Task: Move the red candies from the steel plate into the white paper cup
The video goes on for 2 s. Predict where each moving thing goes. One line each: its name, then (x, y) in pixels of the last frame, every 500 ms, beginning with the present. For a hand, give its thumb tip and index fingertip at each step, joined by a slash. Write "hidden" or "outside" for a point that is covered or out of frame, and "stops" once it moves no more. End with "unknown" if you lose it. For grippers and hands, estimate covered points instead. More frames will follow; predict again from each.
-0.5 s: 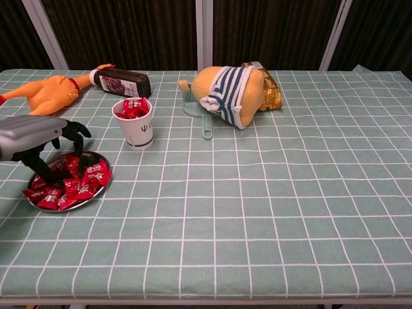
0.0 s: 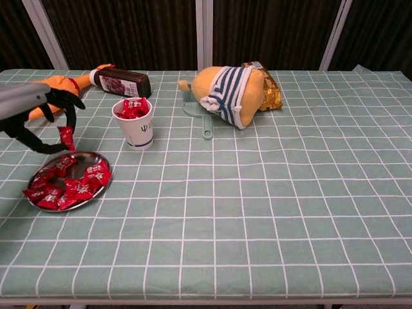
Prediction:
red wrapped candy: (66, 138) (102, 84) (126, 96) (131, 108) (133, 109)
left robot hand: (66, 147)/(70, 133) (104, 95)/(107, 78) (122, 100)/(132, 86) (89, 89)/(106, 67) (39, 68)/(54, 24)

